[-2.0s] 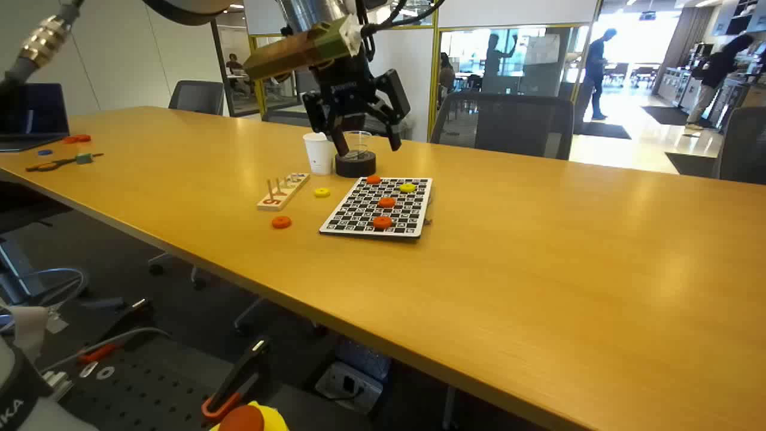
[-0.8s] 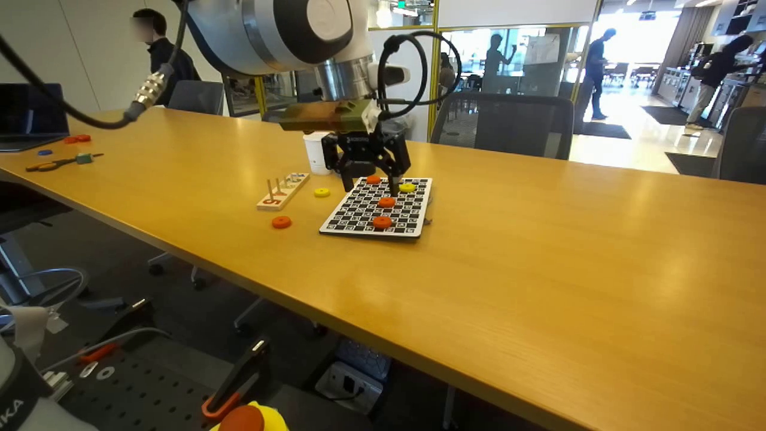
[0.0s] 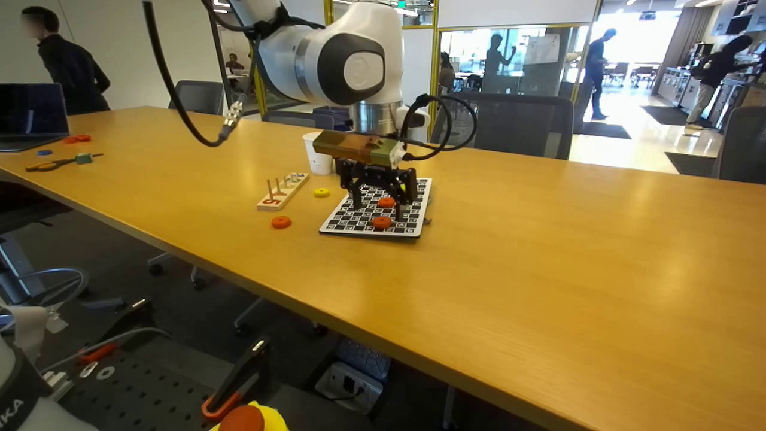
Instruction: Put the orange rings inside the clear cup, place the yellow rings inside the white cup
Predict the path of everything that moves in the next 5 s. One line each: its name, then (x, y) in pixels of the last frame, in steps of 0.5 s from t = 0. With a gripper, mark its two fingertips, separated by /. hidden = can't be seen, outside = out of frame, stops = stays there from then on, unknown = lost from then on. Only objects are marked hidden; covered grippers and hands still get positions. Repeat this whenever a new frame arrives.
orange ring: (382, 223) (382, 223) (381, 223) (383, 220) (396, 168) (389, 128) (372, 122) (356, 120) (355, 126) hidden hidden
gripper: (397, 220)/(359, 210) (399, 224)/(361, 214) (393, 225)/(371, 220) (393, 222)/(376, 217) (411, 165)/(395, 163) (398, 128)/(383, 127) (381, 123)/(367, 123) (362, 120)/(348, 119) (360, 129)/(346, 127) (368, 131)/(349, 128) (388, 125)/(358, 122)

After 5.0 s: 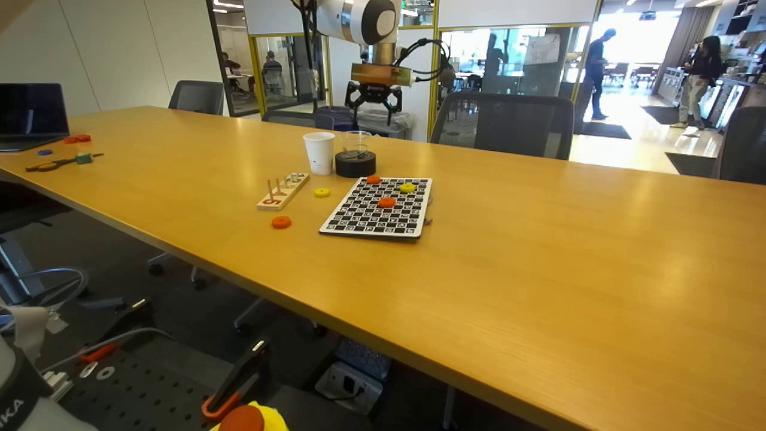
yellow ring: (407, 188) (407, 188) (407, 188) (407, 188) (407, 188) (406, 188) (402, 187) (385, 171) (357, 145) (330, 119) (309, 120)
gripper: (388, 125)/(358, 122) (419, 130)/(386, 131) (423, 172)/(391, 171) (423, 191)/(391, 187) (424, 190)/(393, 184) (418, 188)/(388, 183) (409, 191)/(396, 188) (409, 177)/(395, 175) (385, 127)/(371, 128) (340, 113)/(326, 115) (317, 122)/(303, 123)

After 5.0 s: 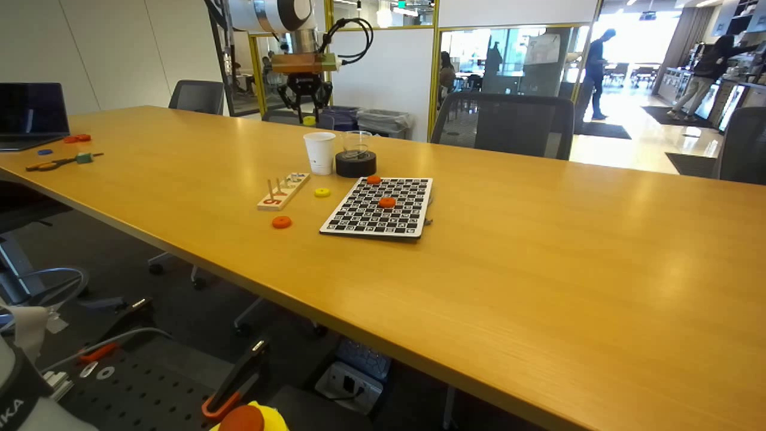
gripper: (317, 122)/(303, 123) (318, 130)/(304, 131) (325, 128)/(312, 129) (337, 127)/(312, 129) (365, 120)/(334, 125) (388, 143)/(356, 150) (392, 169)/(360, 174) (389, 173)/(357, 175) (386, 173)/(354, 175) (387, 177)/(356, 178) (380, 181)/(366, 182)

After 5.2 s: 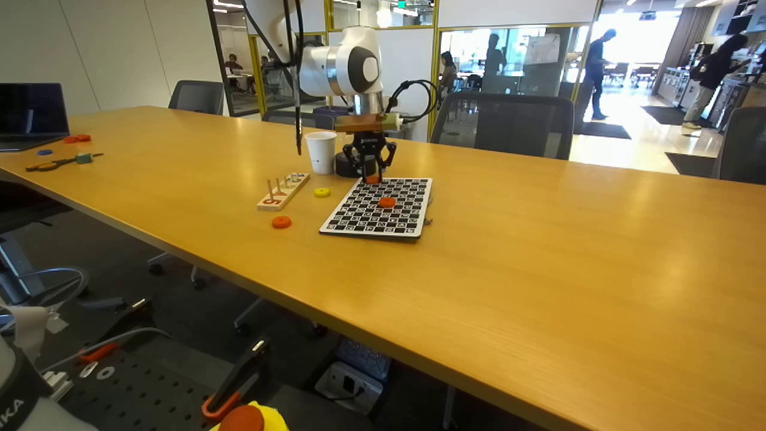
orange ring: (372, 180) (378, 148) (371, 134) (358, 127) hidden hidden hidden hidden hidden hidden hidden
gripper: (380, 181)/(366, 182) (387, 153)/(373, 154) (378, 125)/(364, 126) (361, 124)/(347, 125) (366, 129)/(345, 129) (376, 127)/(345, 127) (371, 151)/(338, 151) (352, 179)/(318, 177) (342, 189)/(307, 187) stops

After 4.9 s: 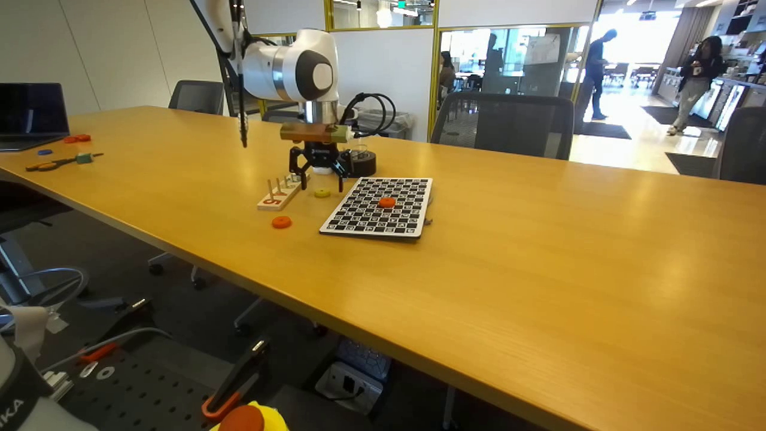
yellow ring: (322, 193) (322, 192) (327, 183) (334, 136) (320, 121) (316, 123) (321, 129) hidden hidden hidden hidden
gripper: (340, 191)/(306, 190) (332, 195)/(314, 195) (336, 188)/(321, 187) (344, 138)/(329, 139) (327, 121)/(312, 124) (324, 124)/(310, 127) (332, 133)/(314, 135) (356, 127)/(325, 130) (395, 145)/(363, 147) (401, 181)/(371, 178) (398, 201)/(369, 195)

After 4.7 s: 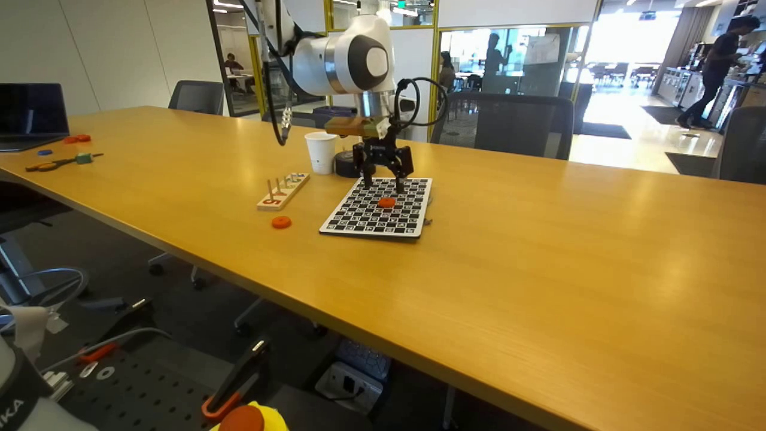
orange ring: (387, 202) (386, 202) (386, 202) (384, 197) (379, 173) (374, 149) (364, 127) (354, 124) (356, 127) (358, 133) hidden
gripper: (400, 193)/(370, 188) (397, 205)/(368, 198) (397, 207)/(370, 198) (396, 207)/(378, 201) (393, 203)/(381, 198) (390, 159)/(377, 156) (373, 129)/(360, 128) (363, 125)/(349, 124) (364, 129)/(351, 128) (367, 134)/(351, 132) (375, 131)/(345, 128)

